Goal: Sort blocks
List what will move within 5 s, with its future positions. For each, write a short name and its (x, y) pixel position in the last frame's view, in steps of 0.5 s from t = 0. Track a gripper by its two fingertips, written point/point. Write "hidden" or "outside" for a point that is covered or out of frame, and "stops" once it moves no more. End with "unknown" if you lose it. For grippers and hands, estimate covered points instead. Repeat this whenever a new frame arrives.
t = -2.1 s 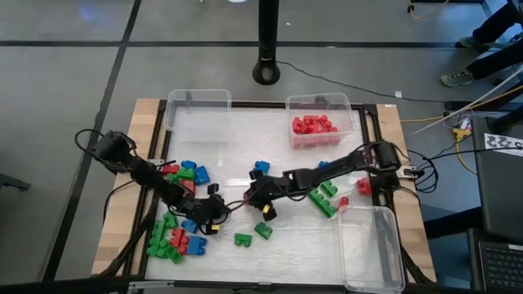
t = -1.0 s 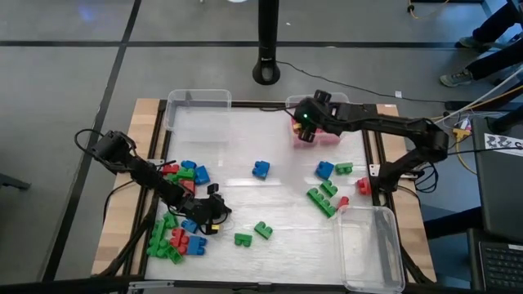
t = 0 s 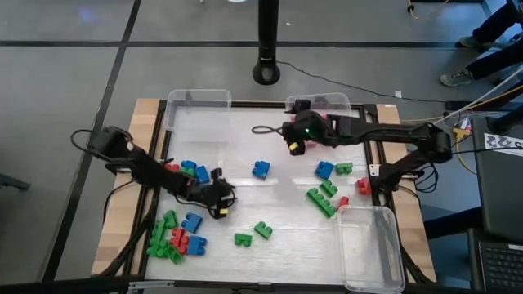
blue block: (201, 176) (201, 176) (201, 176) (201, 176) (201, 176) (201, 176) (203, 174) (209, 170) (211, 169) stops
robot's left gripper: (237, 189)/(237, 198) (208, 167)/(213, 178) (186, 177)/(195, 186) (190, 179)/(197, 188) (183, 175)/(191, 183) (192, 166)/(200, 175) (201, 174)/(206, 184) (208, 164)/(214, 173) (189, 174)/(198, 181) (211, 182)/(215, 194) (211, 186)/(216, 197)
robot's right gripper: (283, 134)/(284, 113) (284, 150)/(283, 129) (281, 161)/(279, 141) stops

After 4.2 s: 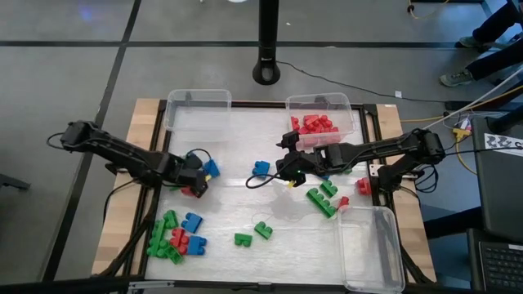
long red block: (188, 187) hidden hidden hidden hidden hidden (209, 189) (223, 186) (227, 185) (229, 182) (237, 168)
robot's left gripper: (194, 176)/(202, 184) (210, 183)/(214, 194) (206, 182)/(212, 193) (203, 180)/(209, 191) (202, 179)/(203, 182) (197, 179)/(197, 180) (212, 181)/(212, 181) (224, 181)/(224, 181) (226, 181)/(227, 182) (228, 177)/(228, 179) (218, 170)/(220, 180)
robot's right gripper: (280, 164)/(277, 145) (280, 164)/(277, 145) (280, 164)/(277, 145) (280, 164)/(277, 145) (280, 164)/(277, 145) (279, 168)/(275, 149) (249, 186)/(243, 165) (235, 196)/(230, 175) (227, 194)/(224, 176) (226, 189)/(224, 181) (236, 174)/(235, 166)

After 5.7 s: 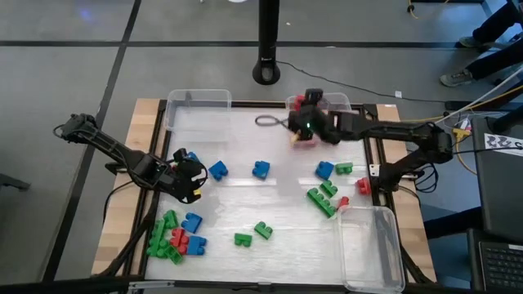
long red block: (301, 103) (307, 118) hidden hidden (306, 118) stops
red block: hidden hidden hidden hidden (169, 169) (169, 169) (169, 169) (170, 171) (177, 171) (201, 167) (227, 166)
green block: hidden hidden hidden hidden (173, 182) (172, 182) (171, 182) (177, 200) (181, 214) stops
robot's left gripper: (205, 168)/(208, 177) (204, 168)/(207, 177) (196, 165)/(200, 174) (184, 164)/(188, 172) (180, 166)/(184, 174) (174, 168)/(177, 176) (174, 166)/(177, 174) (175, 168)/(175, 168) (179, 165)/(179, 165) (202, 159)/(202, 159) (236, 166)/(236, 166)
robot's right gripper: (298, 108)/(300, 100) (303, 112)/(306, 101) (299, 121)/(302, 104) (279, 147)/(278, 129) (275, 162)/(272, 146) (280, 164)/(275, 149) (279, 164)/(275, 148) (280, 165)/(275, 149) (283, 172)/(278, 156) (283, 171)/(279, 155) (270, 176)/(267, 160)

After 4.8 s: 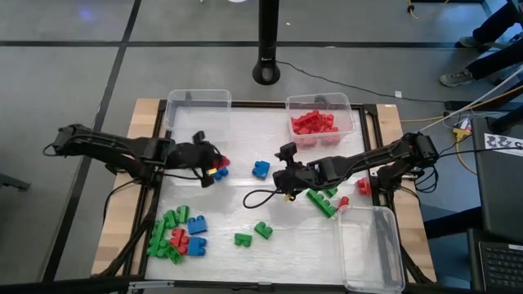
red block: (221, 163) (233, 170) (232, 171) (235, 171) (240, 168) (245, 164) (259, 156) (285, 140) (305, 127) stops
robot's left gripper: (225, 158)/(225, 158) (234, 167)/(234, 168) (235, 167)/(235, 167) (236, 168)/(236, 168) (236, 170)/(236, 170) (235, 166)/(235, 175) (231, 166)/(230, 175) (231, 166)/(230, 175) (231, 166)/(230, 175) (231, 166)/(230, 176) (236, 176)/(235, 185)
robot's right gripper: (278, 171)/(275, 155) (251, 179)/(250, 160) (241, 183)/(241, 164) (227, 185)/(226, 166) (227, 180)/(226, 171) (229, 179)/(229, 171) (262, 141)/(263, 133) (304, 110)/(308, 102) (297, 123)/(304, 108) (278, 172)/(278, 154) (268, 198)/(265, 181)

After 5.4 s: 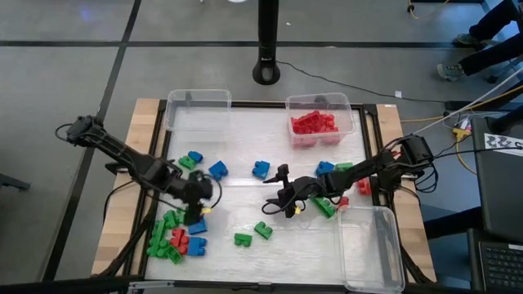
red block: (182, 243) hidden hidden hidden hidden hidden (190, 228) (192, 223) (204, 210) (216, 198) (228, 183)
blue block: (197, 225) (197, 225) (198, 225) (201, 223) (204, 220) stops
robot's left gripper: (210, 201)/(209, 210) (187, 234)/(186, 243) (186, 236)/(185, 245) (189, 224)/(187, 233) (191, 223)/(190, 228) (191, 222)/(190, 228) (192, 221)/(192, 226) (195, 216)/(194, 222) (199, 210)/(198, 216) (214, 188)/(214, 194) (228, 177)/(227, 182)
robot's right gripper: (266, 201)/(263, 184) (266, 201)/(263, 184) (265, 201)/(262, 184) (265, 201)/(262, 184) (266, 201)/(262, 184) (266, 201)/(262, 184) (266, 201)/(263, 184) (265, 200)/(262, 183) (266, 200)/(262, 183) (262, 196)/(259, 180) (254, 191)/(252, 179)

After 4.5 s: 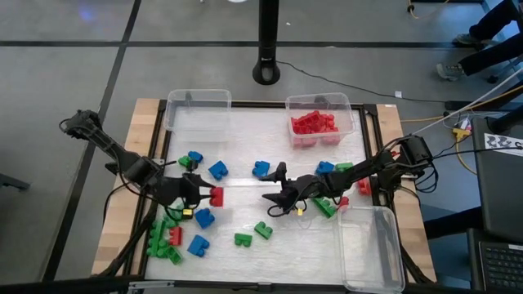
red block: (217, 197) (229, 182) (229, 179) (229, 182) (231, 180) (245, 166) hidden hidden hidden hidden (296, 122)
robot's left gripper: (216, 188)/(215, 194) (228, 176)/(227, 181) (227, 173)/(227, 178) (227, 176)/(226, 182) stops
robot's right gripper: (262, 195)/(259, 180) (253, 191)/(250, 180) (231, 188)/(227, 180) (226, 184)/(225, 180) (228, 181)/(226, 177) (244, 166)/(242, 161) (267, 142)/(265, 135) (306, 111)/(306, 104) (307, 121)/(310, 106) (274, 157)/(273, 142) (260, 185)/(258, 168)

